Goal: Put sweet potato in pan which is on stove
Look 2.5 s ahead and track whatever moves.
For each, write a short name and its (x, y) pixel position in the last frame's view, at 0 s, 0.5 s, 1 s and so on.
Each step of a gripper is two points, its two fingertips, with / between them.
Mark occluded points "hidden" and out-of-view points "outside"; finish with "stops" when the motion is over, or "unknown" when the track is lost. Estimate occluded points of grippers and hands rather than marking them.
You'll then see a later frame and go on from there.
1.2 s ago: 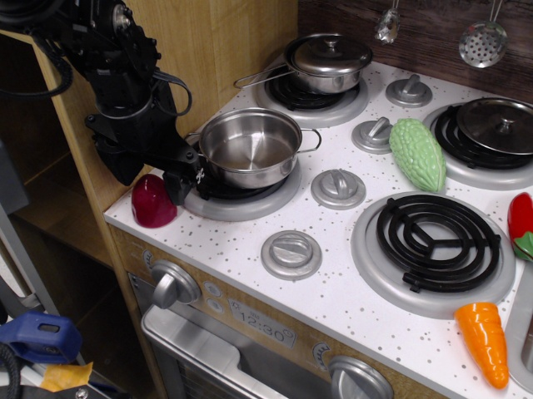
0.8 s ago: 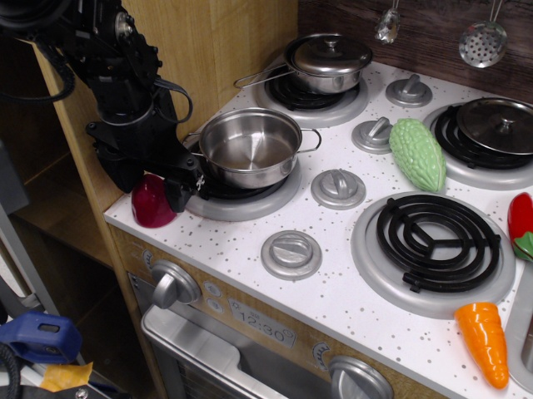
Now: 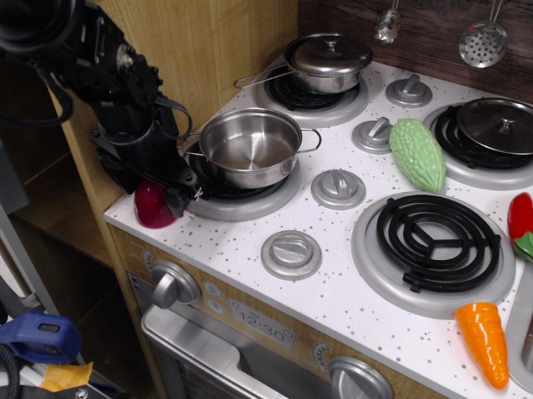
dark red toy sweet potato: (155, 203) (155, 202) (154, 200) (167, 180) (197, 152) (222, 131)
black robot gripper: (130, 194)/(178, 217) (132, 204)/(177, 224) (133, 207)/(176, 225) (146, 185)/(192, 204) (179, 157)/(220, 177) (207, 136)/(242, 156)

